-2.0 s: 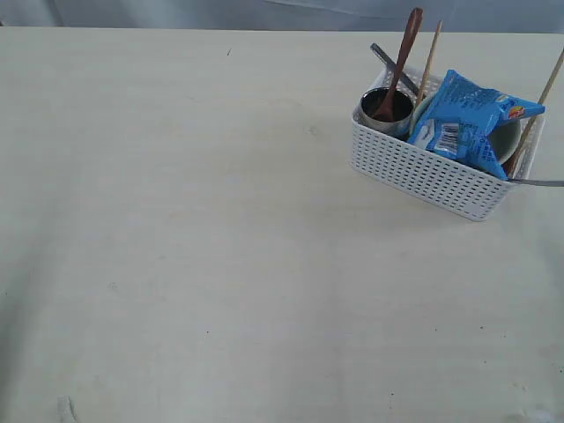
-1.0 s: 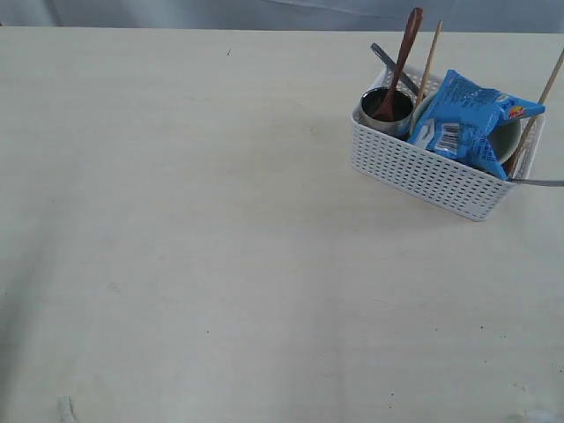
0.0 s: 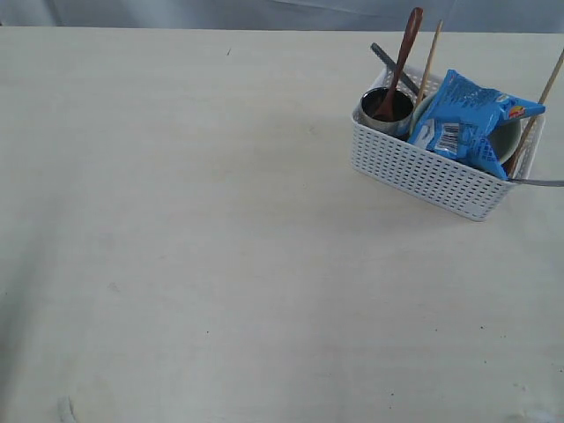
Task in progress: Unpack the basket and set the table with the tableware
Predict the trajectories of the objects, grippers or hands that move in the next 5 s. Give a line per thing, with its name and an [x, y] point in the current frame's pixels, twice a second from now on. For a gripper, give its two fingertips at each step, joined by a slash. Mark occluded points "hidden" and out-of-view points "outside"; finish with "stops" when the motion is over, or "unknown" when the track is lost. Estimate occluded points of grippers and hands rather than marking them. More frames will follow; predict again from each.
blue snack bag: [468, 123] [468, 125] [469, 127] [471, 127] [475, 96] [440, 63] [342, 105] [275, 134] [279, 136] [288, 142] [300, 152]
robot's right gripper: outside [501, 83]/outside [482, 84]/[539, 79] [487, 113]/[514, 110] [516, 82]/[516, 82] [462, 43]/[462, 43] [344, 95]/[345, 95] [309, 133]/[310, 133] [304, 142]/[305, 142] [319, 136]/[320, 137] [333, 151]/[333, 151]

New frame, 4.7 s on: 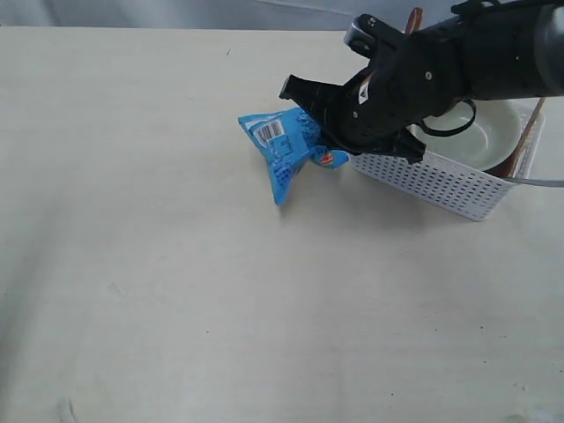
blue snack bag: [293, 146] [304, 157] [334, 188] [362, 219] [370, 221] [381, 215] stops
robot's right gripper: [323, 143]/[323, 143] [339, 147]/[339, 148] [376, 202]/[376, 203] [402, 210]/[403, 211] [413, 214]/[414, 215] [399, 205]/[434, 220] [477, 147]/[527, 165] outside outside outside outside

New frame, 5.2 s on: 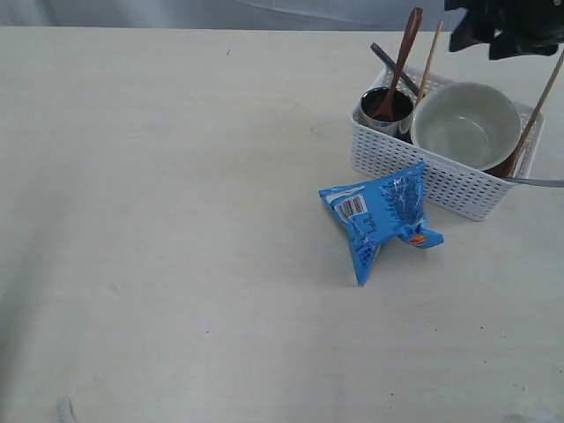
dark wooden spoon: [397, 72] [397, 72] [396, 72] [394, 73] [404, 84] [452, 147] [501, 210] [491, 264] [467, 317] [475, 342] [471, 343]
robot's right gripper: [455, 49]/[494, 57] [369, 44]/[416, 56] [383, 53]/[398, 57] [385, 52]/[397, 55] [389, 34]/[401, 37] outside [480, 72]/[497, 73] [471, 249]/[486, 247] [426, 262]/[439, 262] [437, 271]/[450, 271] [439, 287]/[451, 287]

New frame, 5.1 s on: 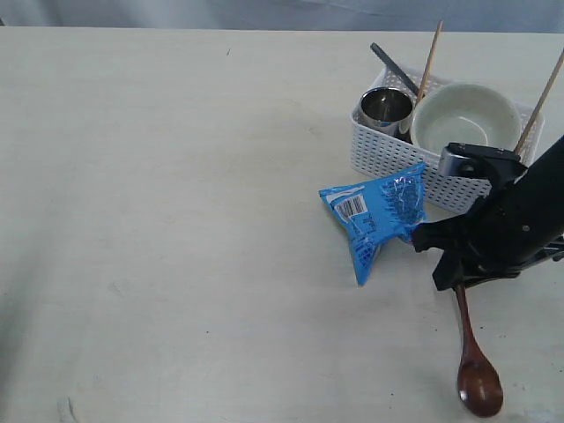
dark wooden spoon: [470, 342] [463, 335] [460, 329] [457, 323] [455, 318] stops
robot's right gripper: [438, 286]/[450, 286] [433, 282]/[446, 283] [429, 276]/[441, 278] [429, 269]/[441, 271] [424, 265]/[446, 269] [416, 254]/[456, 262] [422, 240]/[463, 248] [443, 180]/[488, 187] [411, 51]/[454, 61] [397, 62]/[438, 55] [385, 106]/[420, 96]

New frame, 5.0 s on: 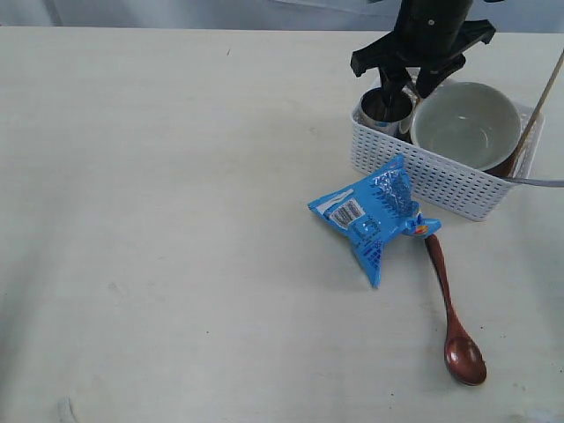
steel cup: [384, 119] [384, 119] [382, 115] [384, 99] [369, 67] [305, 69] [215, 123] [203, 138] stops
robot's right gripper: [385, 106]/[420, 96] [389, 109]/[411, 103] [400, 106]/[404, 105] [404, 90]/[408, 89] [416, 40]/[420, 39] [311, 56]/[315, 55] [222, 112]/[226, 110] [225, 124]/[229, 123] [206, 117]/[237, 107] [200, 34]/[207, 32] [302, 1]/[302, 1]

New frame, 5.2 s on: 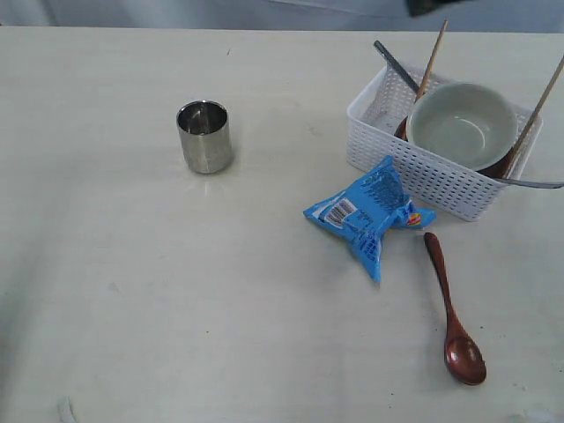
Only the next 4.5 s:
pale green bowl: [462, 127] [462, 127] [462, 127] [462, 127] [462, 127] [462, 127] [459, 124] [457, 118] [463, 111] [471, 100]
robot's right gripper: [412, 11]/[412, 11] outside [555, 95]/[555, 95] [503, 97]/[539, 100] [493, 112]/[514, 114] [495, 112]/[511, 114] [500, 113]/[503, 114] [500, 113]/[504, 113] [507, 99]/[510, 99] [520, 82]/[523, 82]

